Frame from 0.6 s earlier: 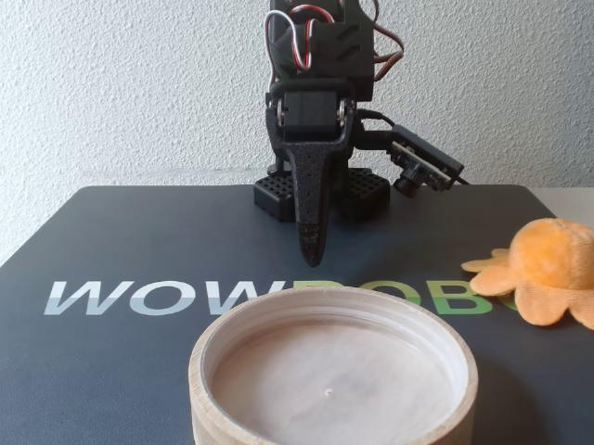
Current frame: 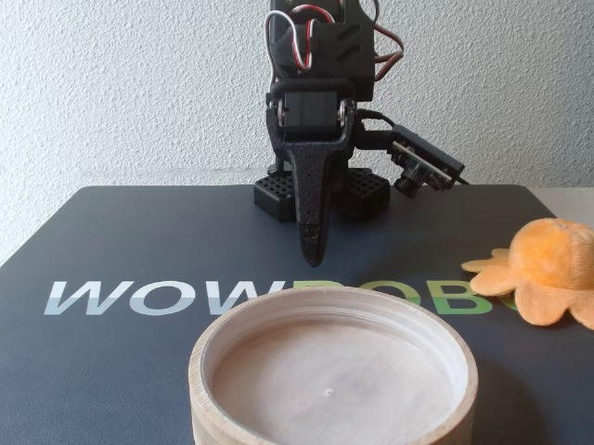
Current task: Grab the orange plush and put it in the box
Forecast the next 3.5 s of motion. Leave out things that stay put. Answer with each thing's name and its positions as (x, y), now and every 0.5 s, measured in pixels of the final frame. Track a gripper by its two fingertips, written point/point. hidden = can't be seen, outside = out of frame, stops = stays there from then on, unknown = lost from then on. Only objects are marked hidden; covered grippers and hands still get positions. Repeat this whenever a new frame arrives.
orange octopus plush: (548, 271) (548, 271) (548, 271) (548, 271) (531, 270) (368, 234) (382, 381) (382, 381)
black robot gripper: (313, 266)/(314, 261) (366, 245)/(366, 241) (409, 229)/(407, 224) outside (536, 285)/(548, 272) (377, 254)/(379, 244) (365, 160)/(383, 230) (379, 189)/(378, 192)

